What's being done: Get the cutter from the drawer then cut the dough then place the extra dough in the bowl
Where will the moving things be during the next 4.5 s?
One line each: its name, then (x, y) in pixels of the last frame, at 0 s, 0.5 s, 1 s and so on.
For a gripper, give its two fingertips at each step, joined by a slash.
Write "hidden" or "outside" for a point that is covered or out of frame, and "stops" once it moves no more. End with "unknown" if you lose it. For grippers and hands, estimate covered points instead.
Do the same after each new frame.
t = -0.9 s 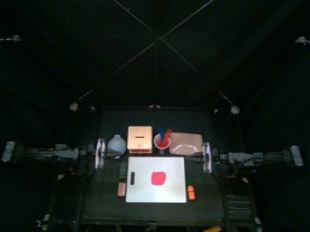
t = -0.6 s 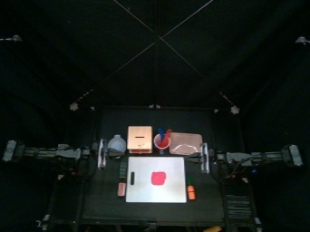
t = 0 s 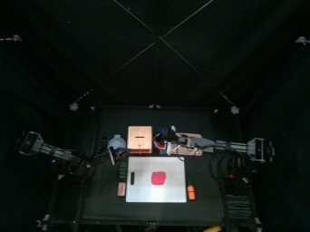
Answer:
left gripper: (130, 151)/(130, 152) (134, 153)/(137, 156) (134, 150)/(139, 156) (138, 151)/(143, 156) (138, 151)/(144, 155) (138, 150)/(144, 154) (139, 151)/(142, 153) (140, 152)/(141, 153) (140, 156)/(141, 157) (139, 158)/(141, 159)
right gripper: (157, 140)/(157, 144) (142, 138)/(141, 144) stops

